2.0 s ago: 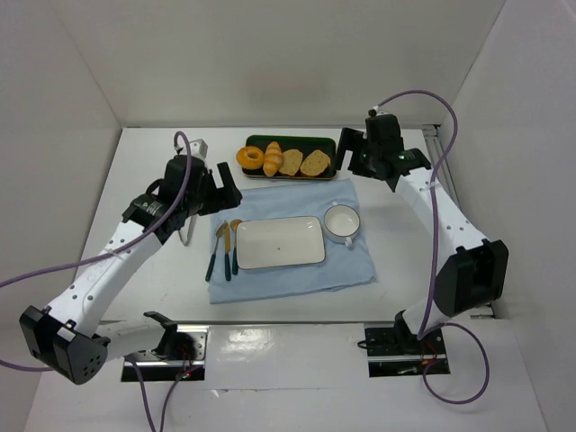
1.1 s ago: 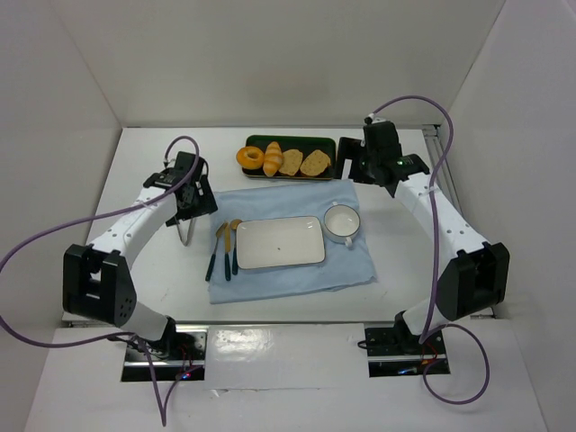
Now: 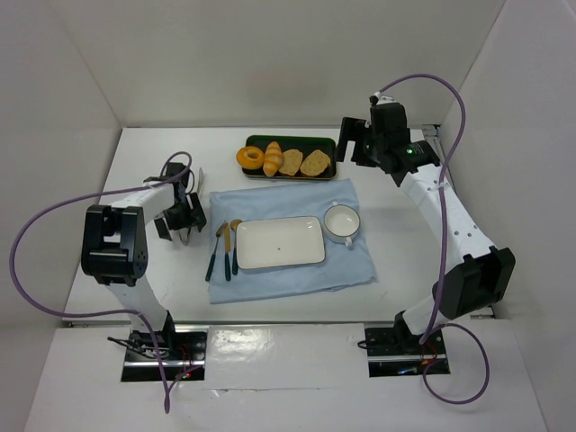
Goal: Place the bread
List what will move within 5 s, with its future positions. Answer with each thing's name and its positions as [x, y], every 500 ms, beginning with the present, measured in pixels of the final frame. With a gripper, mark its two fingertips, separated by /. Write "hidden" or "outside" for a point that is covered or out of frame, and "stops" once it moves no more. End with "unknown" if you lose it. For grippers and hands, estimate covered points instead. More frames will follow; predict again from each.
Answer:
metal tongs: [184, 203] [184, 203] [186, 201] [184, 202] [200, 176] [242, 157] [257, 162] [264, 170] [264, 167] [264, 167] [263, 172]
robot's left gripper: [171, 238]/[198, 230] [175, 226]/[201, 217] [178, 219]/[201, 211] [180, 218]/[194, 213] [186, 183]/[201, 176] [220, 166]/[237, 161] [239, 175]/[257, 172] [247, 176]/[265, 176] [249, 170]/[267, 170] [253, 177]/[264, 177] [251, 171]/[261, 172]
robot's right gripper: [335, 153]/[367, 157] [337, 154]/[369, 158] [340, 152]/[373, 157] [343, 151]/[376, 156] [343, 152]/[376, 157] [339, 158]/[371, 163] [342, 164]/[374, 170] [347, 165]/[380, 172] stops

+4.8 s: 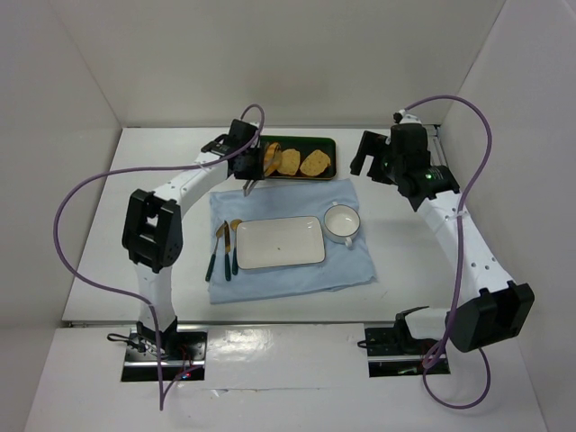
metal tongs: [263, 167] [262, 181] [262, 194] [257, 237] [264, 253] [271, 249] [268, 248] [261, 230] [207, 199] [193, 198] [187, 203]
striped bread roll: [271, 159] [274, 174] [277, 189] [273, 233] [279, 250] [287, 246] stops
robot's left gripper: [252, 177]/[263, 177] [251, 162]/[262, 162] [246, 196]/[257, 198] [244, 255]/[255, 258] [255, 255]/[266, 258] [261, 257]/[272, 261] [250, 258]/[270, 263] [246, 238]/[266, 241] [198, 213]/[216, 208] [183, 212]/[199, 206] [179, 221]/[194, 215]
robot's right gripper: [353, 164]/[385, 172] [350, 163]/[381, 172] [346, 160]/[376, 168] [341, 141]/[371, 149] [342, 140]/[372, 149] [347, 138]/[378, 147] [347, 138]/[378, 147] [344, 142]/[374, 152] [342, 148]/[371, 157] stops

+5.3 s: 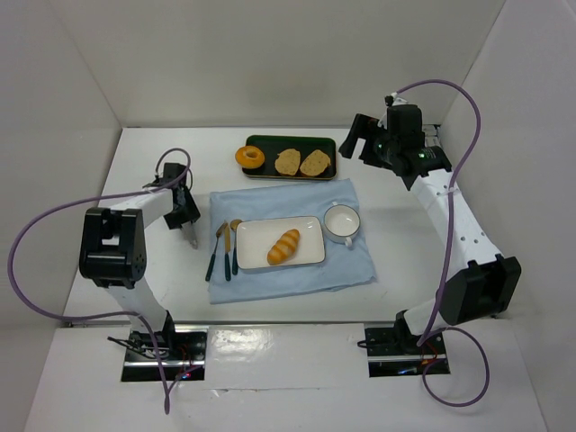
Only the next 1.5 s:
robot's left gripper: [180, 226]/[194, 220] [180, 219]/[202, 210] [176, 224]/[201, 214] [166, 177]/[193, 165]

